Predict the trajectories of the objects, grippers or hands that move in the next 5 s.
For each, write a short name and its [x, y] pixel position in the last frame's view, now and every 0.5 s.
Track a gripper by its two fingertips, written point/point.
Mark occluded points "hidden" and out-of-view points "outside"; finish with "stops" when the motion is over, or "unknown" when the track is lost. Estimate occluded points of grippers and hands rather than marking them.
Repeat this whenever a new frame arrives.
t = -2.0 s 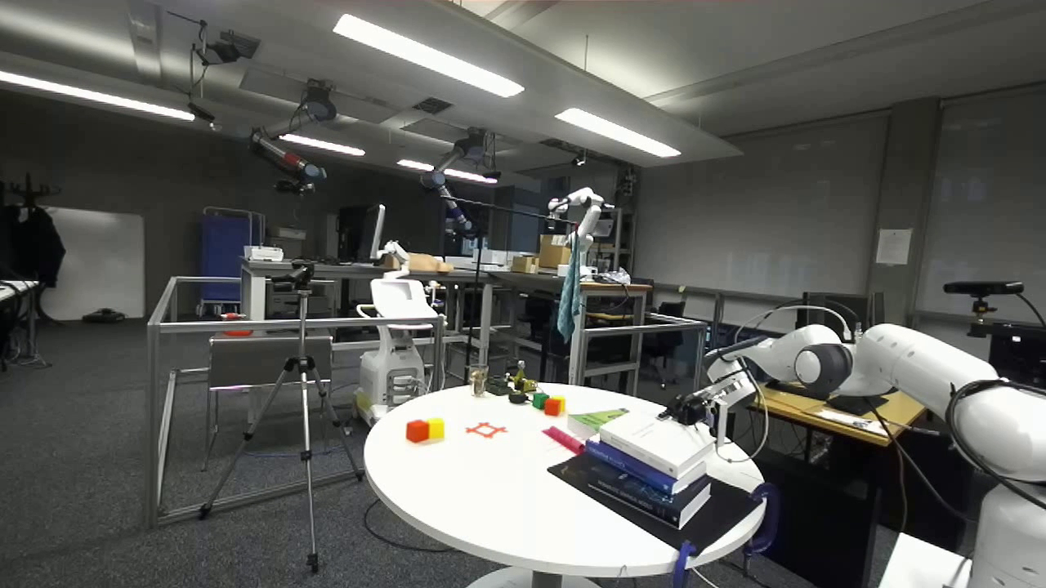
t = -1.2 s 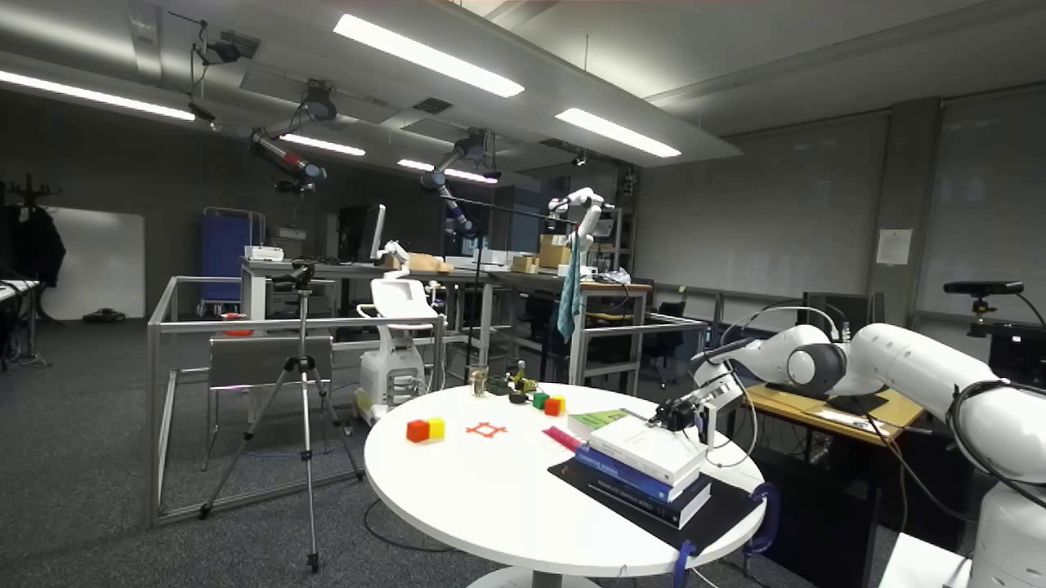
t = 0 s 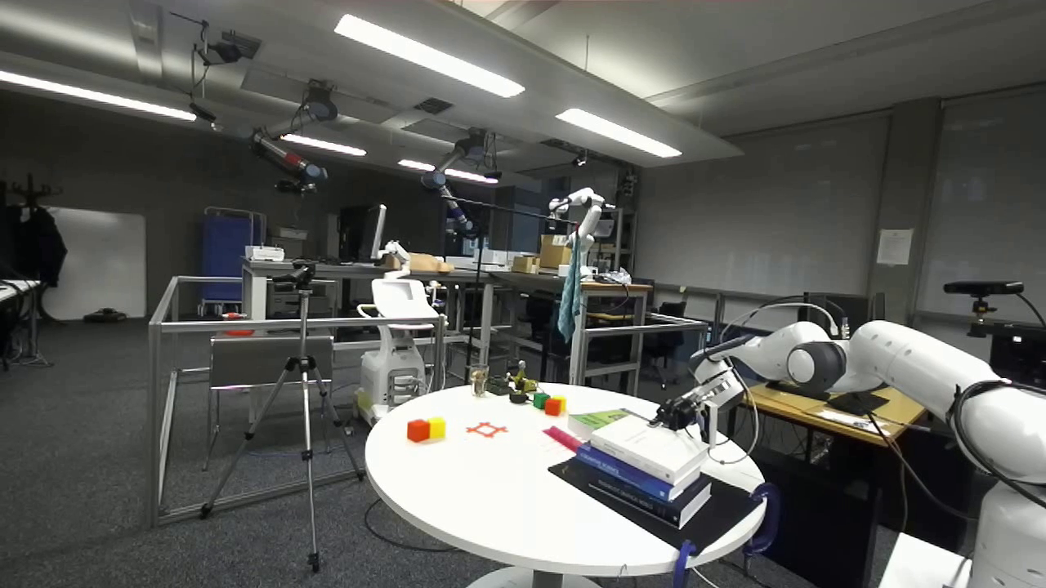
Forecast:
white book: [649, 448] [653, 444] [655, 444] [655, 443] [658, 438] [673, 428] [682, 425] [689, 426] [691, 425] [696, 426] [700, 425]
gripper: [651, 443]/[651, 430] [655, 438]/[654, 425] [657, 434]/[657, 423] [657, 433]/[657, 421] [663, 429]/[662, 417] [682, 418]/[680, 407] [692, 415]/[689, 404] [698, 415]/[695, 404] [701, 415]/[698, 403] stops

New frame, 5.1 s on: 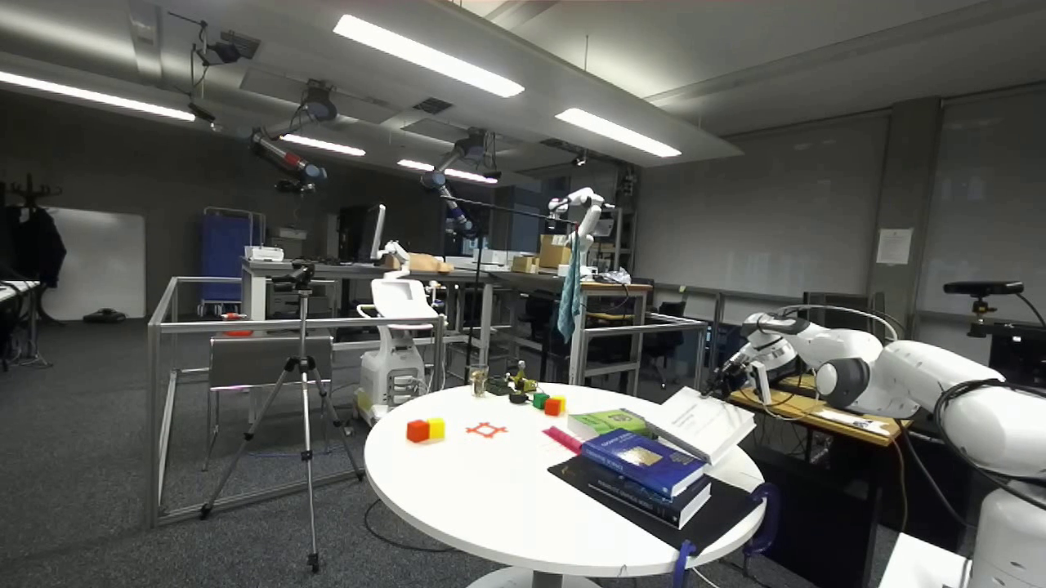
white book: [701, 425] [706, 432] [707, 440] [704, 447] [702, 453] [701, 456] [697, 457] [694, 457] stops
gripper: [706, 410]/[703, 400] [709, 415]/[707, 405] [711, 420]/[709, 411] [705, 427]/[703, 418] [701, 434]/[699, 425] [698, 437]/[697, 427] [695, 438]/[694, 429] stops

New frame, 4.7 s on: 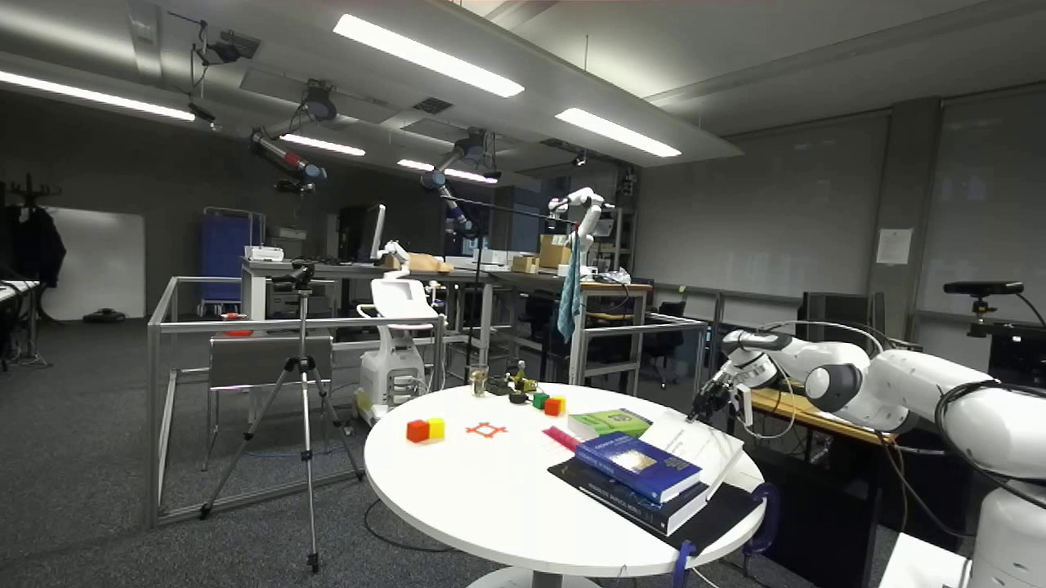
gripper: [691, 433]/[689, 424] [690, 434]/[688, 424] [691, 435]/[686, 418] [690, 430]/[684, 409] [682, 427]/[674, 406] [677, 429]/[667, 409] [687, 427]/[675, 409] [689, 417]/[676, 402] [686, 399]/[674, 385] [692, 387]/[678, 373] [697, 383]/[683, 372]

